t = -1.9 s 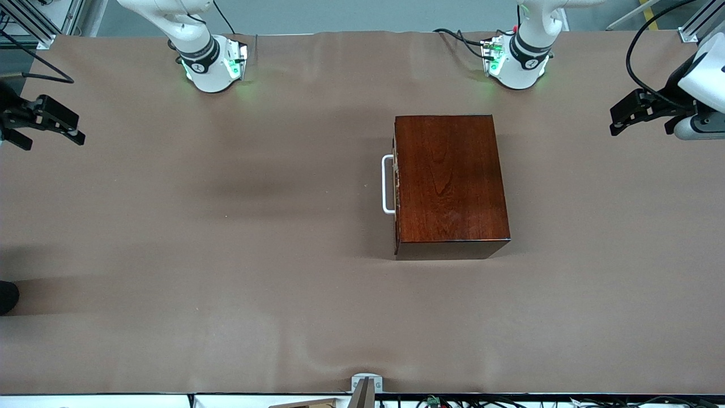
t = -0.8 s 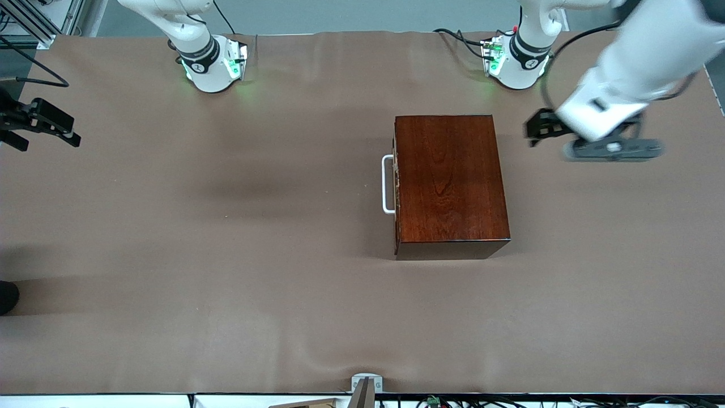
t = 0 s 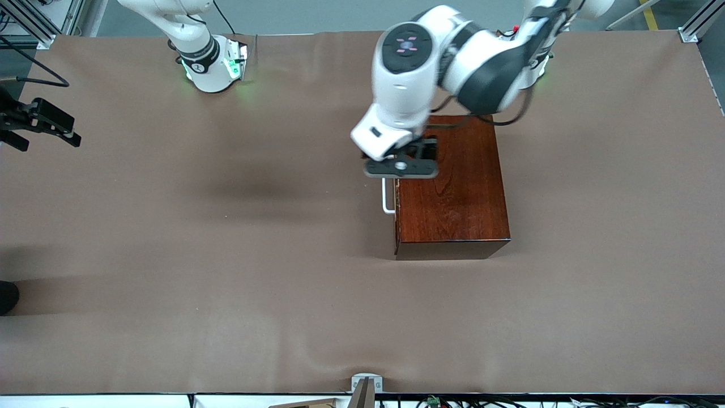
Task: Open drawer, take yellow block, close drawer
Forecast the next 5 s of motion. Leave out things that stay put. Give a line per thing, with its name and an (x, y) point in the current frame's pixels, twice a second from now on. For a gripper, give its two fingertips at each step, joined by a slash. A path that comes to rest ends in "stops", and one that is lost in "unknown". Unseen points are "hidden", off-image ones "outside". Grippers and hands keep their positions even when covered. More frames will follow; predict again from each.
wooden drawer with white handle: (437, 186) (437, 186) (437, 186) (437, 186) (436, 186) (427, 186) (410, 187) (399, 187) stops
robot's left gripper: (378, 163)/(418, 164) (347, 174)/(382, 171) (353, 182)/(385, 178) (355, 184)/(386, 180) (355, 184)/(385, 181) (345, 189)/(376, 185) (323, 189)/(354, 185) (312, 189)/(344, 185) (308, 189)/(340, 185) (326, 183)/(363, 175) (419, 180)/(463, 167)
robot's right gripper: (30, 147)/(78, 143) (29, 147)/(78, 143) (30, 147)/(78, 143) (31, 147)/(79, 143) (31, 146)/(79, 142) (34, 146)/(82, 142) (35, 146)/(83, 142) (35, 146)/(83, 142) (36, 152)/(83, 148) (41, 153)/(84, 156) (105, 136)/(141, 150)

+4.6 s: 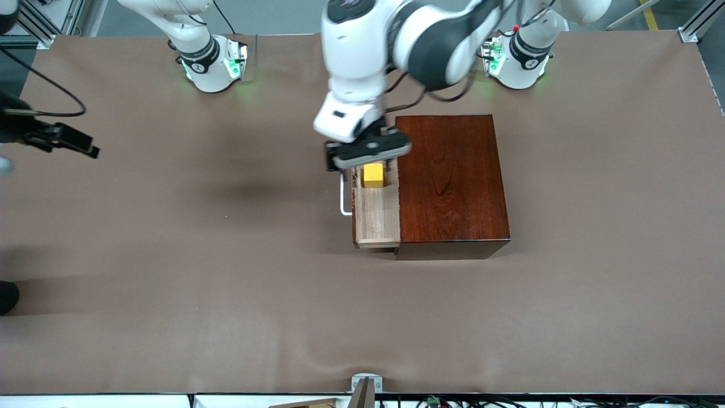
robot's left gripper: (343, 180)/(382, 170) (441, 181)/(486, 167) (529, 175)/(579, 162) (589, 168)/(639, 155) (618, 161)/(668, 151) (624, 154)/(674, 147) (619, 153)/(668, 147) stops
robot's right gripper: (54, 149)/(96, 154) (118, 134)/(153, 149) (167, 125)/(201, 145) (219, 121)/(246, 149) (279, 121)/(297, 154) (316, 126)/(326, 160) (351, 137)/(353, 170) (366, 147)/(364, 179) (372, 150)/(369, 180) (376, 150)/(374, 180) (378, 159)/(377, 177)

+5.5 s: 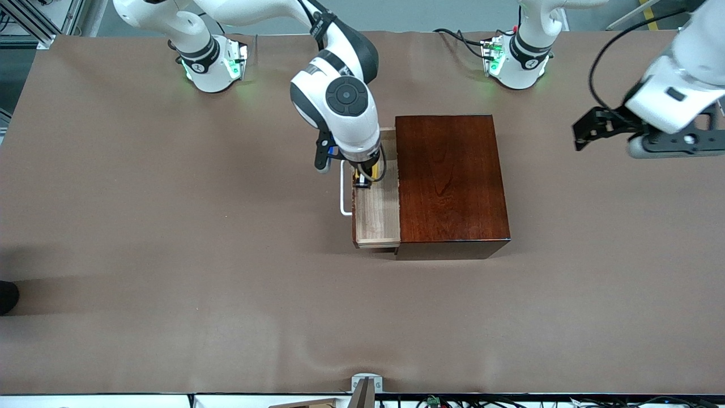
wooden drawer with white handle: (395, 187) (395, 187) (395, 187) (395, 187) (395, 187) (395, 187) (395, 187) (406, 187) (418, 186) (433, 186) (437, 186)
yellow block: (366, 173) (350, 180) (318, 191) (277, 202) (236, 214) (185, 224) (153, 233) (152, 232) (153, 230) (156, 226) (159, 224)
robot's left gripper: (578, 147)/(627, 146) (500, 145)/(545, 140) (426, 160)/(465, 147) (369, 179)/(403, 162) (330, 189)/(359, 169) (309, 198)/(334, 179) (304, 201)/(327, 183) (312, 199)/(335, 181) (331, 200)/(353, 179) (357, 202)/(376, 177) (361, 202)/(379, 177)
robot's right gripper: (370, 164)/(368, 183) (352, 168)/(351, 188) (326, 179)/(328, 199) (282, 192)/(290, 211) (230, 208)/(242, 225) (179, 220)/(196, 232) (145, 230)/(164, 235) (140, 236)/(158, 237) (146, 230)/(163, 230) (150, 224)/(166, 224) (144, 225)/(170, 224)

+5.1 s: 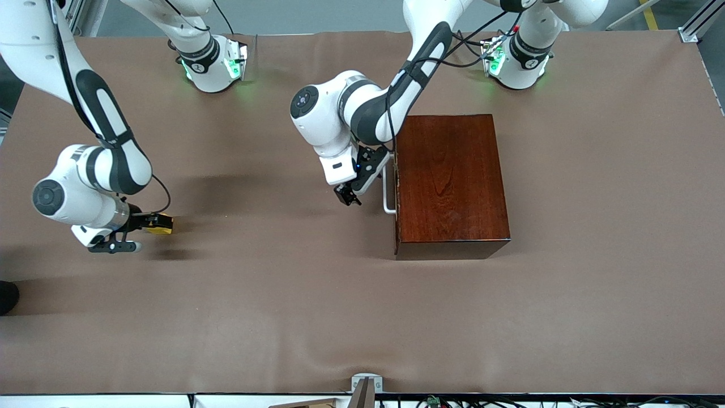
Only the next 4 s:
robot's left gripper: (359, 202)/(377, 177) (346, 195)/(367, 169) (377, 199)/(400, 170) (433, 186)/(458, 157) (514, 172)/(543, 146) (574, 175)/(611, 153) (611, 168)/(655, 152) (623, 162)/(670, 156) (599, 149)/(647, 146)
robot's right gripper: (140, 226)/(168, 225) (107, 221)/(140, 219) (73, 215)/(112, 211) (61, 188)/(105, 182) (40, 155)/(88, 149) (56, 148)/(105, 139) (48, 146)/(98, 139) stops

